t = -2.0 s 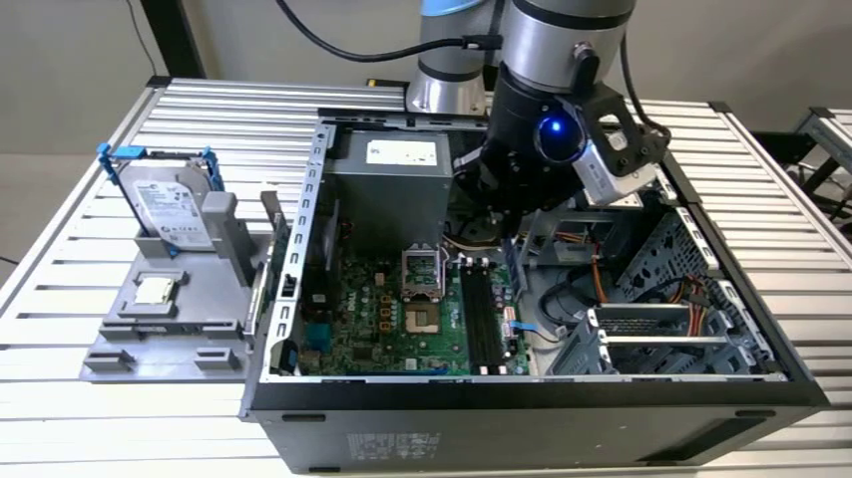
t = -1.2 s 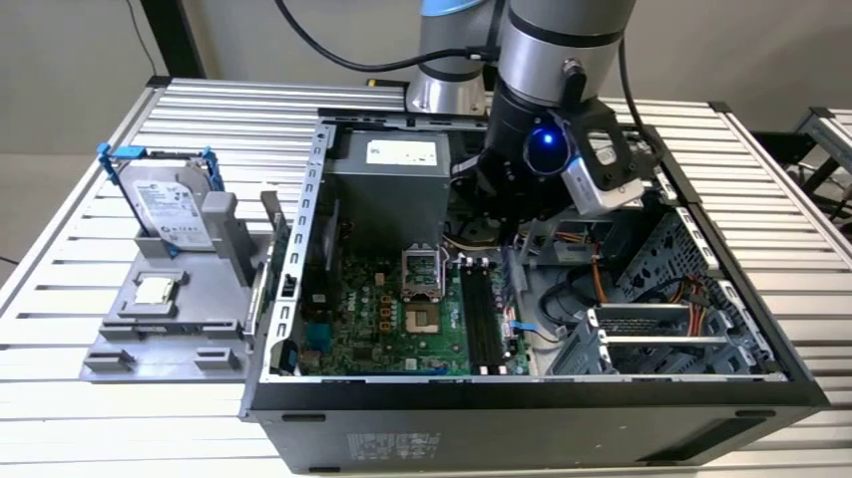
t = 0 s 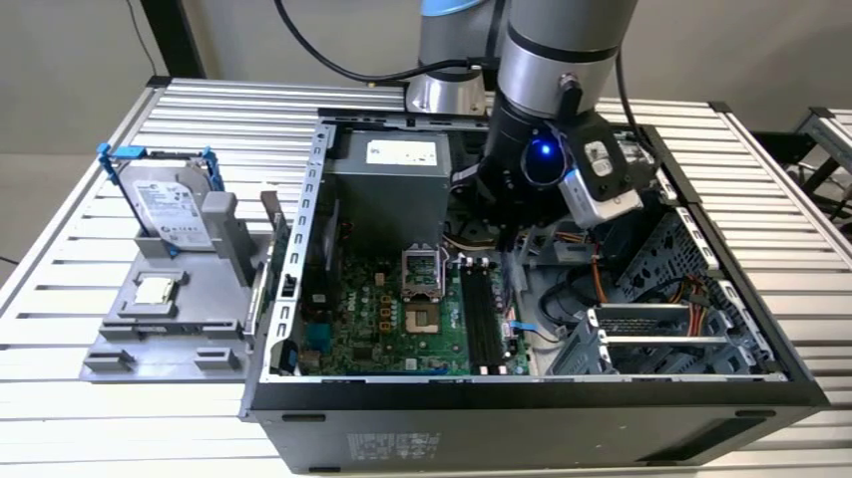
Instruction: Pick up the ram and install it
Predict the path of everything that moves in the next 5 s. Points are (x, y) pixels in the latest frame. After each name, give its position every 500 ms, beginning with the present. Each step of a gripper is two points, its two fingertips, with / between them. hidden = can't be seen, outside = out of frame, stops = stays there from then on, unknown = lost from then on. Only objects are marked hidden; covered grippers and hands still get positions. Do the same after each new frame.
RAM stick: (506, 270) (505, 274) (504, 278) (503, 283) (501, 287) (501, 290) (502, 293) (502, 295) (502, 296) (501, 299) (500, 303)
gripper: (503, 245)/(503, 245) (503, 250)/(503, 250) (502, 255)/(502, 255) (501, 261)/(501, 261) (500, 264)/(500, 264) (500, 268)/(500, 268) (501, 272)/(501, 272) (501, 274)/(501, 274) (501, 275)/(501, 275) (501, 279)/(501, 279) (500, 285)/(500, 285)

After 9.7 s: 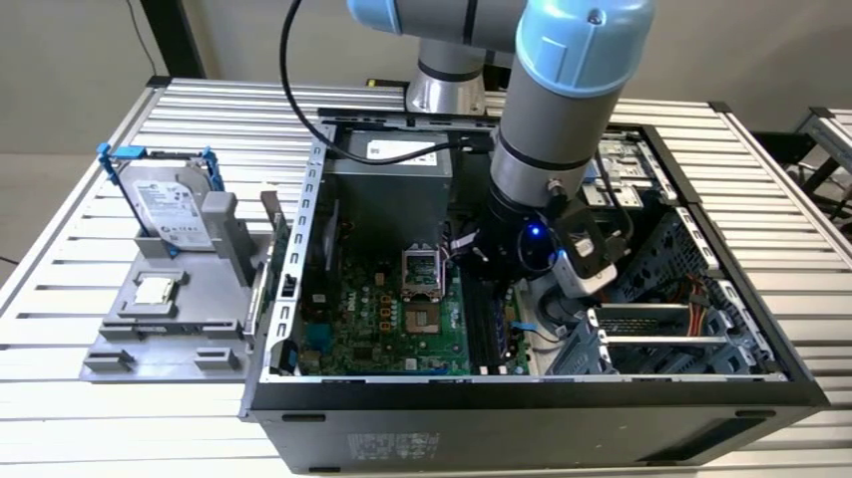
gripper: (496, 293)/(496, 293) (495, 294)/(495, 294) (495, 295)/(495, 295) (494, 296)/(494, 296) (494, 297)/(494, 297) (494, 297)/(494, 297) (494, 297)/(494, 297) (531, 290)/(460, 292) (533, 286)/(461, 288) (539, 275)/(464, 277) (541, 269)/(466, 271)

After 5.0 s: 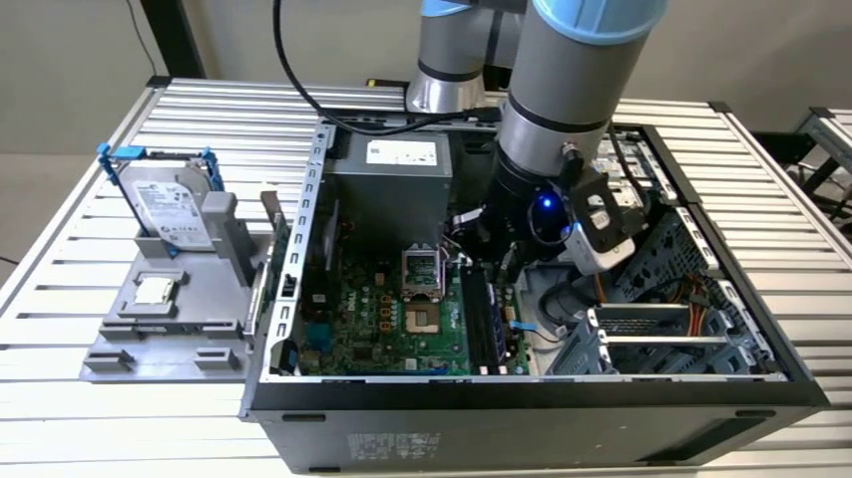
gripper: (541, 269)/(466, 271) (502, 276)/(502, 276) stops

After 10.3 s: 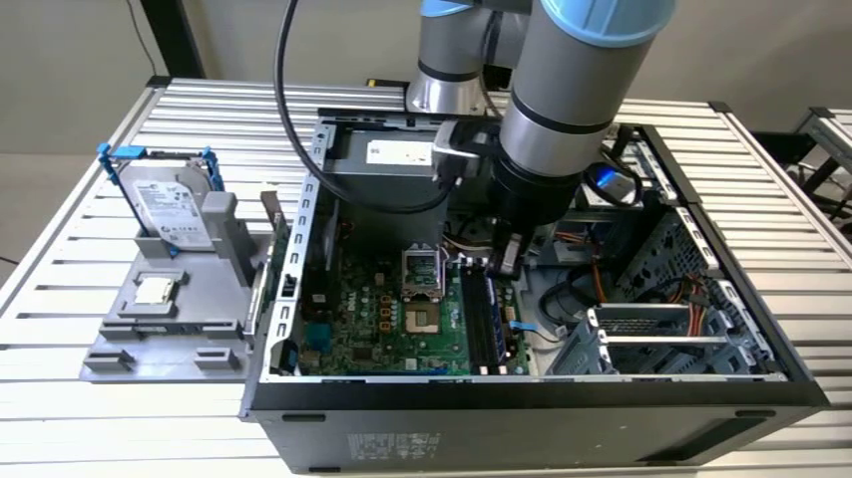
gripper: (496, 275)/(496, 275) (496, 275)/(496, 275) (496, 275)/(496, 275) (496, 275)/(496, 275) (496, 275)/(496, 275) (496, 275)/(496, 275) (495, 277)/(495, 277) (495, 280)/(495, 280) (495, 283)/(495, 283) (497, 286)/(497, 286) (499, 292)/(499, 292)

